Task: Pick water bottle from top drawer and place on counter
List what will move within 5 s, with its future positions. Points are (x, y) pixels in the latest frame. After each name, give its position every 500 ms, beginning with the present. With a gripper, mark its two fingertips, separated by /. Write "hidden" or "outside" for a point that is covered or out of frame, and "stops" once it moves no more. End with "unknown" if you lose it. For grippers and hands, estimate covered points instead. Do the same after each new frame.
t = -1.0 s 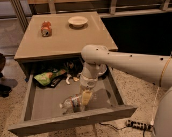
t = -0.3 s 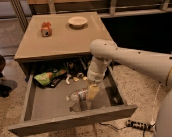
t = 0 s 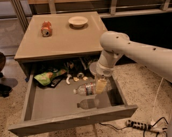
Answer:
clear plastic water bottle: (94, 88) (96, 87) (100, 83) (106, 79) (112, 75) (113, 68) (113, 62) (113, 54) (115, 45) (115, 40) (110, 39)
robot gripper with yellow fingers: (97, 97)/(96, 86) (99, 95)/(98, 85) (104, 92)/(103, 81) (109, 88)/(108, 77) (115, 83)/(113, 73) (115, 76)/(114, 67) (114, 69)/(114, 60) (114, 61)/(114, 53) (116, 53)/(116, 44) (116, 47)/(116, 38) (112, 47)/(111, 38)

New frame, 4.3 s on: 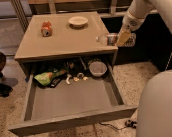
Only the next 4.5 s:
clear plastic water bottle: (117, 40) (112, 39) (107, 39) (101, 36) (98, 35) (96, 40) (95, 42) (95, 42) (96, 41) (96, 40)
robot gripper with yellow fingers: (117, 47)/(117, 38) (113, 47)/(113, 38) (109, 47)/(109, 38) (103, 44)/(104, 35) (100, 42)/(101, 33) (98, 47)/(99, 39) (98, 49)/(98, 40) (98, 49)/(98, 40) (98, 49)/(98, 40) (99, 51)/(98, 37)

